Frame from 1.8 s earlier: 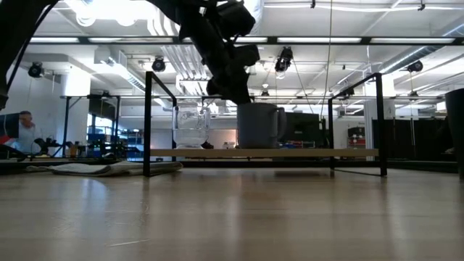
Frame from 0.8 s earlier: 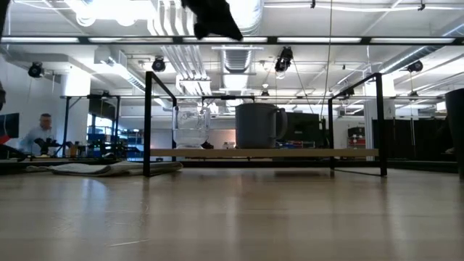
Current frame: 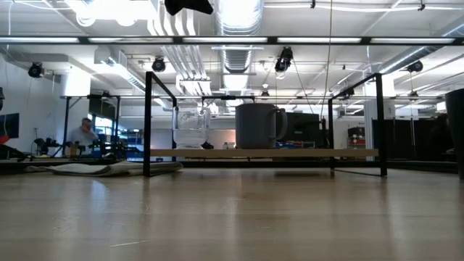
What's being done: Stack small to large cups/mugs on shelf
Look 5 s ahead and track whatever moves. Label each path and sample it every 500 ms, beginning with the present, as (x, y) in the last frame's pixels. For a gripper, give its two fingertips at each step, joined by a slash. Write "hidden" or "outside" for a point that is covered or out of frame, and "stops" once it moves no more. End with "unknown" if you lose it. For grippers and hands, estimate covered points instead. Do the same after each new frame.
tall black cup: (460, 130) (460, 130) (460, 130) (457, 122) (445, 112) (395, 100) (346, 88) (324, 97) (320, 109) (320, 117) (319, 118)
robot's right gripper: outside (459, 39)/outside outside outside (450, 50)/(450, 50) (350, 3)/(350, 3) (335, 42)/(335, 42) (322, 71)/(322, 71) (319, 80)/(319, 80) (319, 88)/(319, 88) (318, 91)/(318, 92)

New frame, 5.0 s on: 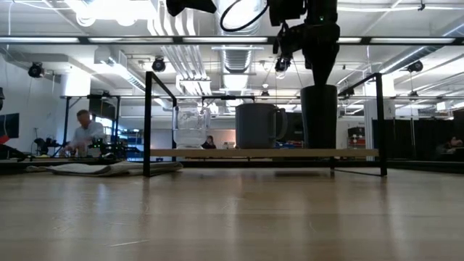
robot's left gripper: (216, 11)/(216, 11) (216, 12)/(216, 12) outside outside outside outside outside outside outside (128, 23)/(128, 23) (121, 38)/(121, 38)
robot's right gripper: (318, 91)/(318, 92) (311, 71)/(311, 73) outside outside outside outside outside outside outside outside/(356, 3) (375, 2)/(369, 8)

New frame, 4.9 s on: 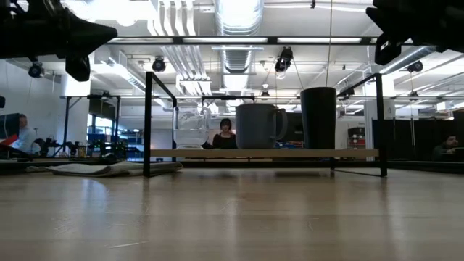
robot's left gripper: (122, 37)/(122, 37) (123, 49)/(123, 49) (123, 52)/(123, 52) (122, 73)/(122, 73) (122, 78)/(122, 78) (109, 69)/(109, 69) (104, 78)/(104, 78) (105, 73)/(105, 73) (104, 58)/(104, 58) (105, 62)/(105, 62) (105, 64)/(105, 64)
robot's right gripper: (371, 6)/(365, 12) (382, 6)/(377, 12) (371, 39)/(367, 44) (366, 57)/(363, 62) (365, 66)/(362, 71) stops

